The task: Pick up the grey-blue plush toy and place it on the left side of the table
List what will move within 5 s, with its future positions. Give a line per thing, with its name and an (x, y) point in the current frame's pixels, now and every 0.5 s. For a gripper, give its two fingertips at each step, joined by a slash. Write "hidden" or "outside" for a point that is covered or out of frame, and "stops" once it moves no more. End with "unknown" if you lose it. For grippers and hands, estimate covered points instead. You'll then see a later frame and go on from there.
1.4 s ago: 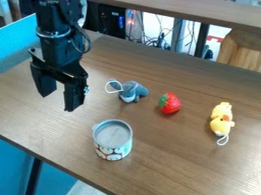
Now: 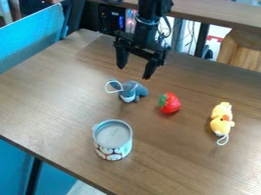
grey-blue plush toy: (130, 91) (130, 91) (128, 91) (126, 92) (124, 92) (123, 92) (112, 92) (79, 81) (36, 73) (13, 81) (8, 85)
black robot gripper: (121, 68)/(146, 78) (119, 70)/(143, 79) (114, 78)/(138, 84) (111, 86)/(134, 91) (112, 90)/(132, 94) (112, 94)/(130, 96) (105, 92)/(121, 96) (73, 78)/(89, 83) (30, 69)/(45, 75) (9, 75)/(21, 80) (5, 68)/(20, 73)

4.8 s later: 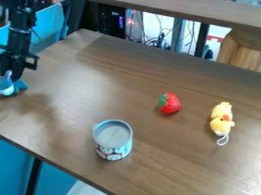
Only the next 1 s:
black robot gripper: (2, 77)/(14, 81) (8, 55)/(30, 61) (45, 65)/(69, 73)

